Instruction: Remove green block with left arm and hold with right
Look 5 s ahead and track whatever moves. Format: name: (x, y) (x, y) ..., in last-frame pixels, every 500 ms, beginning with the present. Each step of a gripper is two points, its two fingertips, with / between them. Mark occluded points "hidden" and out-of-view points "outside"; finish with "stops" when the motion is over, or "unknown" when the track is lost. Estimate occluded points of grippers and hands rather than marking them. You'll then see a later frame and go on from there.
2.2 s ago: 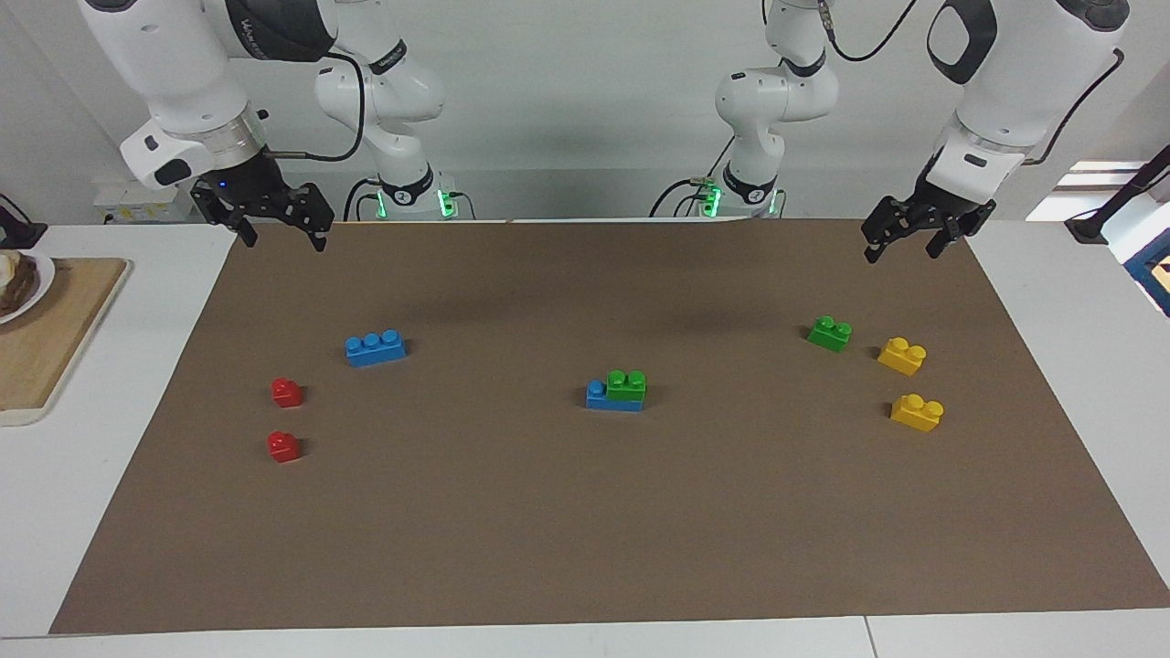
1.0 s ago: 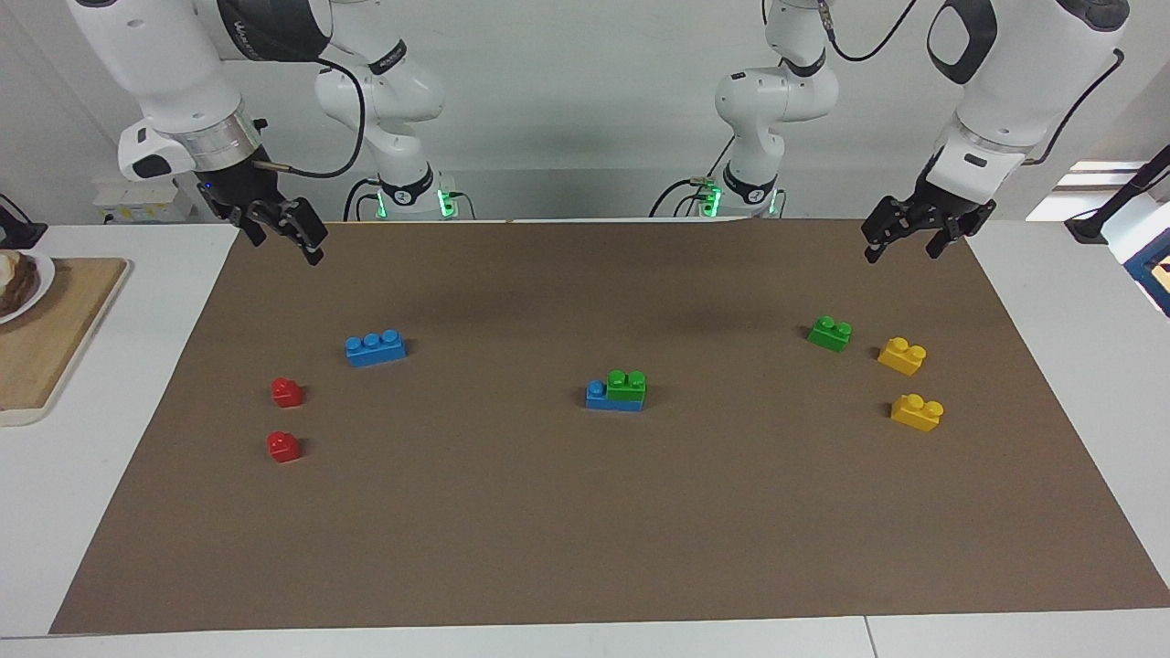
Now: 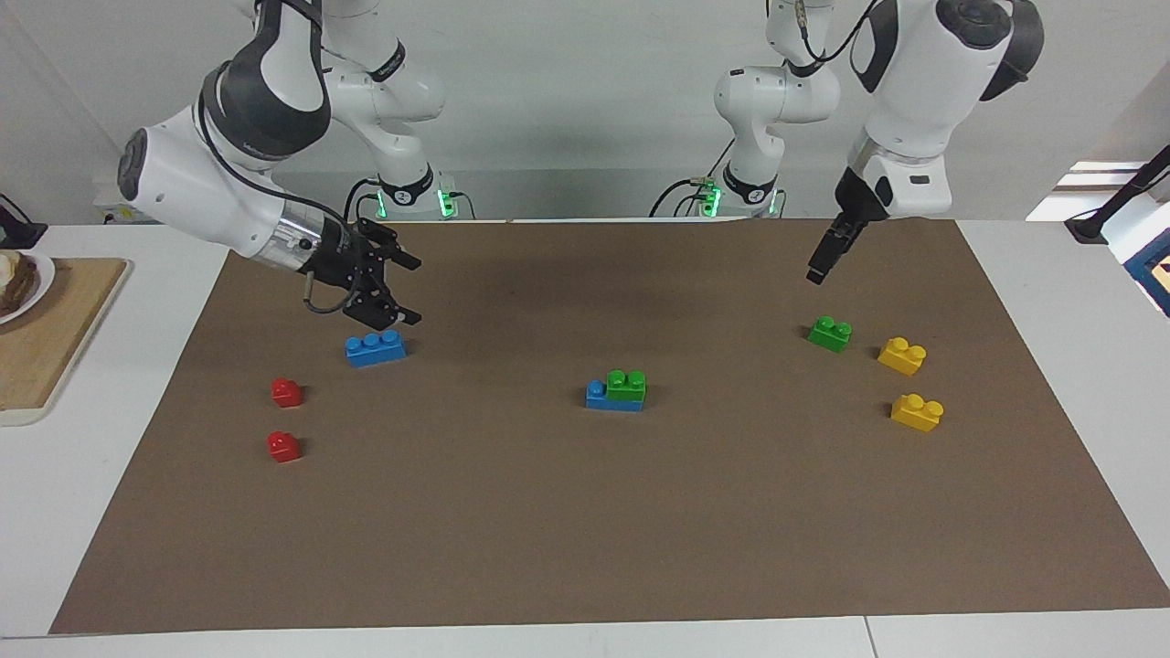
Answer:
robot's left gripper: (820, 279)/(847, 245) (732, 288)/(735, 249) (693, 337)/(685, 295) (669, 366)/(658, 323) (654, 389)/(641, 345) (646, 398)/(632, 355) (640, 402)/(627, 359) (638, 401)/(625, 359) (638, 401)/(625, 359) (638, 401)/(625, 359) (636, 399)/(631, 382)
robot's right gripper: (417, 267)/(417, 317) (489, 294)/(489, 344) (528, 326)/(527, 374) (557, 347)/(555, 393) (578, 359)/(577, 404) (591, 369)/(589, 414) (597, 374)/(596, 416) (600, 378)/(598, 418) (598, 386)/(596, 420) (611, 395)/(609, 410) (610, 394)/(609, 410)

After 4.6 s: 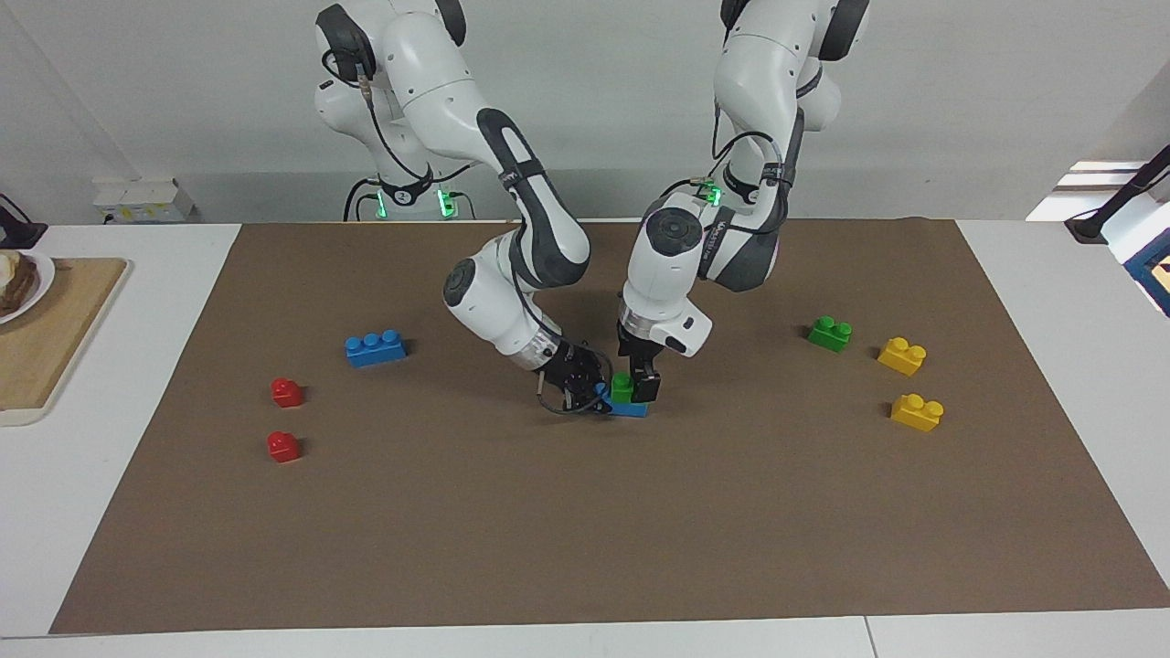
green block: (629, 387) (629, 386) (632, 385) (707, 368) (774, 358) (821, 365) (840, 378) (841, 389) stops
long blue block: (620, 400) (622, 400) (620, 401) (570, 410) (498, 419) (397, 420) (373, 412) stops
robot's left gripper: (638, 401)/(625, 360) (636, 399)/(631, 382) (643, 390)/(637, 374) (715, 362)/(708, 345) (789, 372)/(790, 355) (831, 380)/(835, 365) (842, 390)/(846, 375) (847, 402)/(851, 388) (847, 407)/(852, 393) (851, 415)/(862, 380) (871, 386)/(898, 354)
robot's right gripper: (610, 395)/(609, 410) (610, 394)/(609, 410) (611, 394)/(610, 410) (599, 399)/(599, 415) (471, 419)/(470, 438) (366, 414)/(364, 432) (367, 409)/(366, 426) (372, 409)/(371, 426) (374, 406)/(372, 427) (356, 383)/(348, 429) (308, 347)/(312, 389)

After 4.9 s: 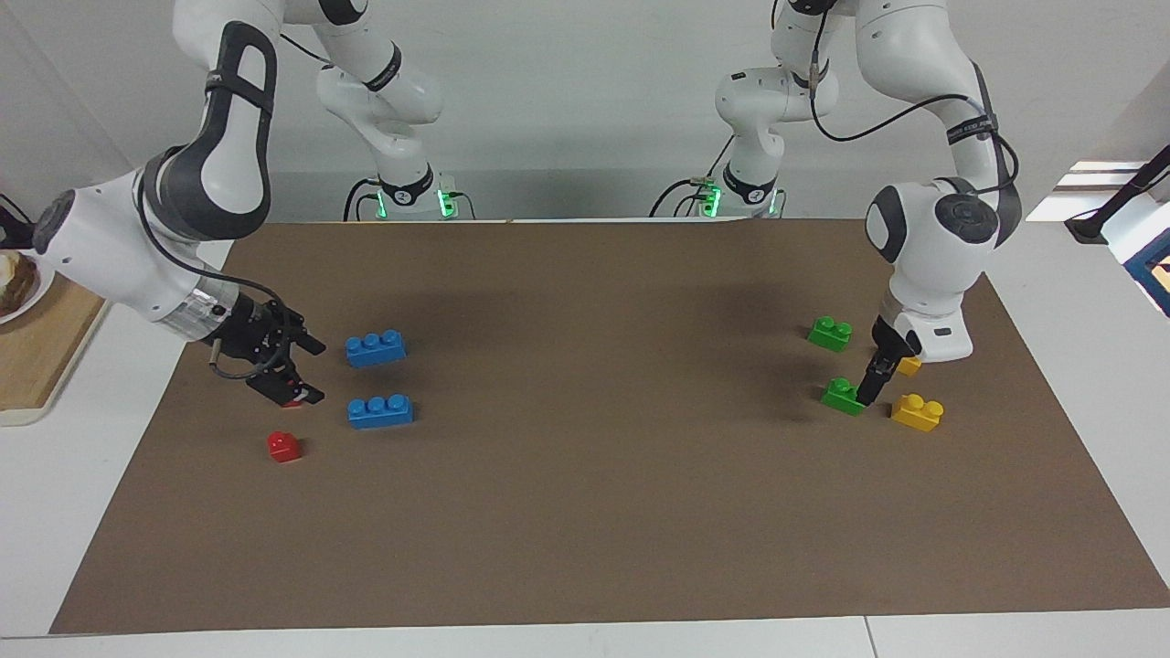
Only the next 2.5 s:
robot's left gripper: (867, 398)/(888, 364) (889, 333)/(937, 313) (887, 261)/(942, 248) (881, 252)/(940, 244) stops
robot's right gripper: (319, 352)/(318, 396) (263, 296)/(301, 319) (226, 232)/(290, 234) stops

